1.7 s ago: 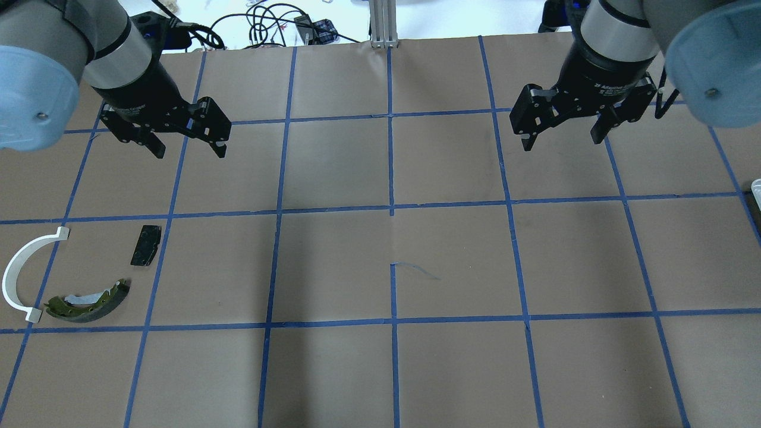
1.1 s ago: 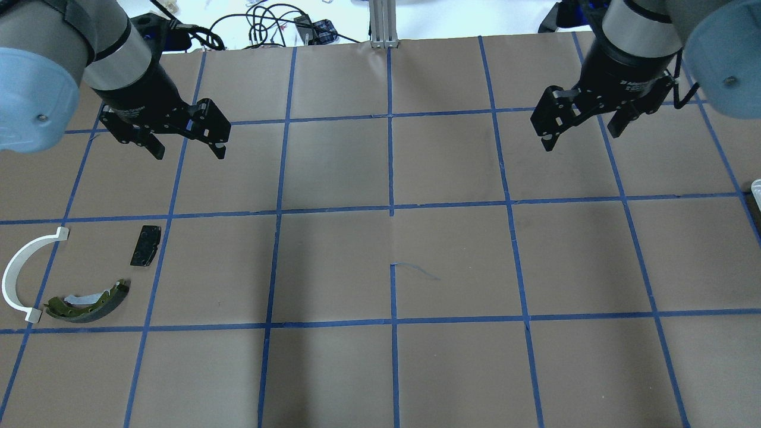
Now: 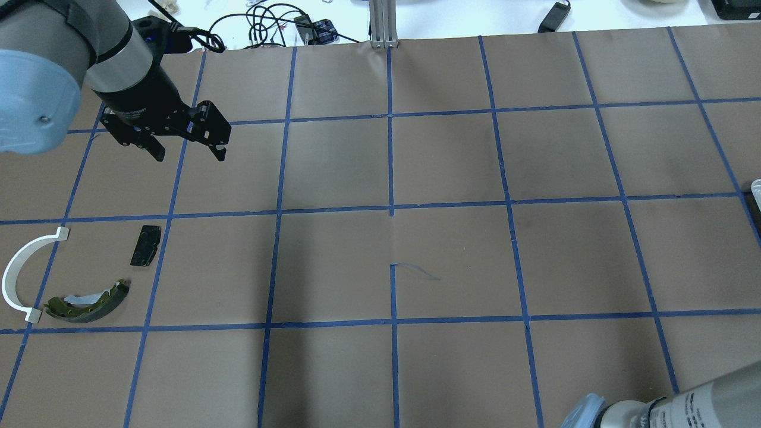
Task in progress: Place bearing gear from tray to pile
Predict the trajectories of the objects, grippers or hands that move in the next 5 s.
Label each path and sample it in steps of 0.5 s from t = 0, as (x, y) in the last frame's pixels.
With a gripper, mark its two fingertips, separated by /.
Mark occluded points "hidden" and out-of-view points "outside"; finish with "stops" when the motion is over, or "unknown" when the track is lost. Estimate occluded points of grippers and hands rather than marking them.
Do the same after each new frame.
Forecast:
robot's right gripper: outside outside outside outside outside outside outside outside outside (707, 153)/(722, 151) (525, 160)/(538, 159)

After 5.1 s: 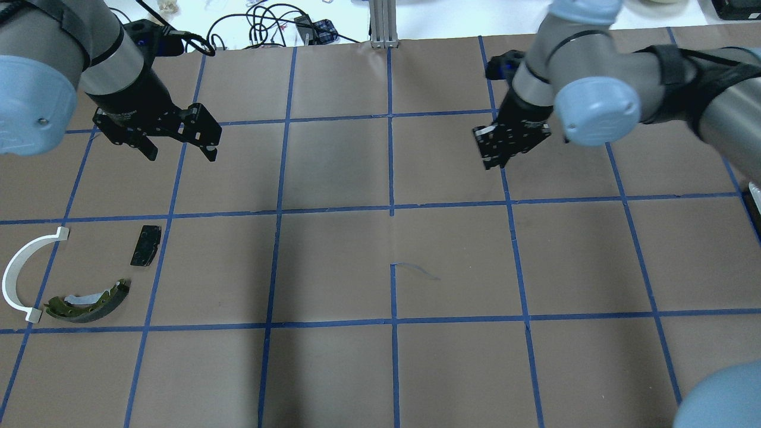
small black bearing gear: (491, 164) (431, 192) (371, 221) (342, 234) stops
robot's left gripper: (159, 157)/(213, 157) (164, 161)/(217, 161) (168, 164)/(220, 164) (173, 163)/(224, 162) (231, 171)/(278, 170) (292, 189)/(337, 190) (316, 215)/(356, 217) (322, 227)/(355, 228) (327, 232)/(354, 233) (330, 236)/(356, 237) (337, 238)/(349, 239)
robot's right gripper: (494, 167)/(506, 165) (369, 217)/(381, 216) (341, 233)/(358, 233) (410, 168)/(457, 169) (566, 124)/(617, 126) (697, 139)/(752, 144) outside outside outside outside outside

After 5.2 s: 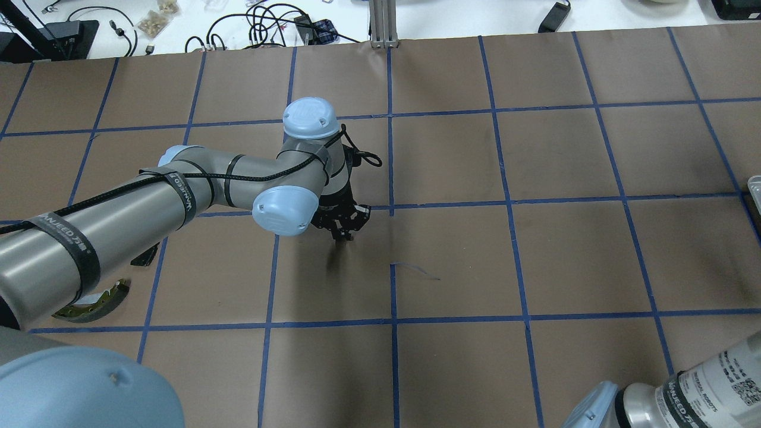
small black bearing gear: (342, 234) (298, 198) (218, 185) (108, 198) (96, 222) (101, 232) (104, 237) (107, 243) stops
small black bearing gear: hidden hidden hidden hidden (624, 153) (533, 162) hidden hidden hidden hidden (348, 245)
robot's left gripper: (337, 235)/(347, 235) (300, 203)/(311, 203) (189, 175)/(200, 176) (101, 205)/(111, 205) (96, 223)/(106, 224) (98, 239)/(108, 239) (97, 245)/(108, 246) (84, 228)/(114, 231) (110, 181)/(150, 187) (194, 169)/(237, 169) (281, 190)/(324, 186)
robot's right gripper: outside outside outside outside (635, 146)/(647, 143) (492, 176)/(504, 174) (390, 220)/(402, 219) (356, 238)/(369, 238) (372, 202)/(410, 201) (471, 150)/(525, 151) (508, 130)/(574, 128)

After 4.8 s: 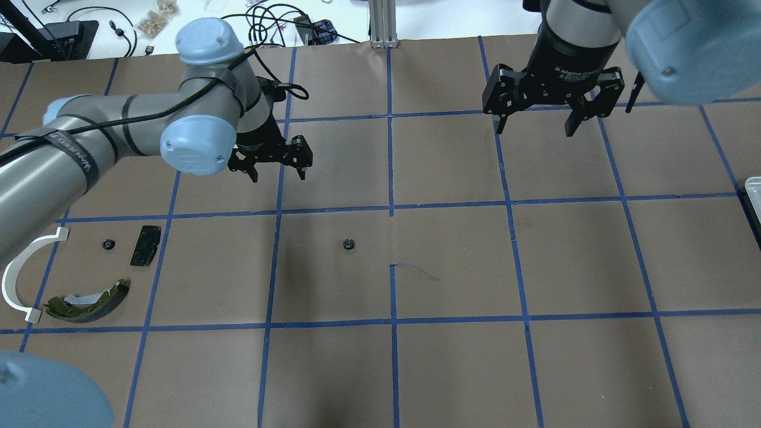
small black bearing gear: (348, 245) (348, 245) (348, 245) (348, 245) (348, 245) (347, 244) (315, 219) (233, 176) (115, 183) (90, 214) (83, 230)
robot's left gripper: (257, 180)/(300, 177) (307, 214)/(350, 209) (321, 238)/(362, 234) (330, 246)/(364, 242) (338, 248)/(358, 246) (341, 248)/(355, 246) (328, 227)/(339, 225) (232, 178)/(243, 176) (112, 187)/(123, 186) (77, 222)/(87, 222) (83, 237)/(92, 237)
robot's right gripper: (502, 132)/(566, 133) (512, 131)/(577, 125) (535, 123)/(600, 116) (542, 116)/(609, 109) (539, 119)/(603, 111) stops

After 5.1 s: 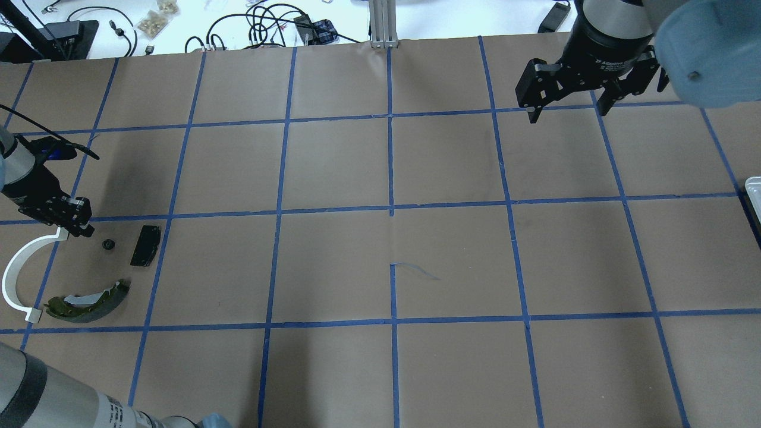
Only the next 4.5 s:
small black bearing gear: (83, 232) (87, 237) (95, 243) stops
robot's left gripper: (83, 239)/(93, 239) (86, 241)/(95, 241) (87, 243)/(97, 243) (64, 237)/(100, 236) (65, 206)/(105, 202) (94, 145)/(141, 140) (147, 124)/(199, 118) (157, 156)/(212, 153) (144, 171)/(202, 170) (147, 174)/(205, 173)

